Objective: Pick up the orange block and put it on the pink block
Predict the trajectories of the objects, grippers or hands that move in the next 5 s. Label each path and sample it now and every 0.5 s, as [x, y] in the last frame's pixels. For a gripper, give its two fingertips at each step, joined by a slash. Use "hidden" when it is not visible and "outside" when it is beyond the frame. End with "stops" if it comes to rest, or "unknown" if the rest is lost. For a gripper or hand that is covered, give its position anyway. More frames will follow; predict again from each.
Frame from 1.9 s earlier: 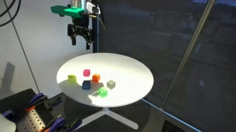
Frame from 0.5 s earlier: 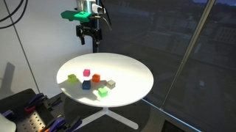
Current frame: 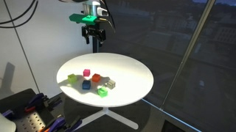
gripper: [100, 47]/[89, 44] [103, 49]/[93, 46] [105, 52]/[95, 49] [103, 54]/[93, 52] [103, 55]/[93, 54] [102, 56]/[92, 54] [102, 58]/[92, 56] [101, 62]/[92, 60] [100, 66]/[91, 64] [99, 70]/[90, 67] [99, 71]/[90, 69]

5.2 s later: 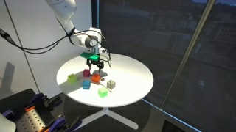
orange block: [96, 78] [96, 78] [96, 78] [96, 78] [96, 78] [96, 78] [96, 78] [96, 78] [96, 75] [95, 71] [93, 68]
gripper: [99, 72]/[91, 69] [101, 74]/[93, 71] [101, 75]/[93, 72] [100, 75]/[92, 73] [100, 77]/[92, 75] [101, 77]/[93, 75] [101, 78]/[93, 76] [99, 78]/[95, 77] [100, 76]/[95, 75] [99, 71]/[95, 70] [96, 67]/[91, 66]

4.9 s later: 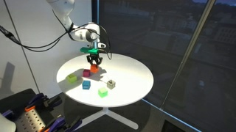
orange block: [94, 69] [91, 66] [88, 65] [86, 64] [85, 66] [84, 67] [85, 68] [85, 67] stops
gripper: [97, 68]/[92, 67] [94, 65]/[89, 65] [92, 64]/[86, 64] [89, 63]/[84, 63] [88, 65]/[83, 65] [87, 67]/[82, 67] [88, 67]/[83, 67] [89, 66]/[84, 66] stops

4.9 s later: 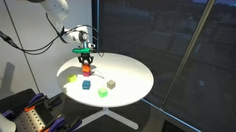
gripper: [90, 67]/[85, 67] [92, 66]/[83, 66] [92, 65]/[83, 65] [91, 62]/[82, 61] [91, 62]/[82, 60] [90, 62]/[82, 59] [90, 58]/[81, 55] [89, 55]/[80, 52] [87, 54]/[78, 51] stops

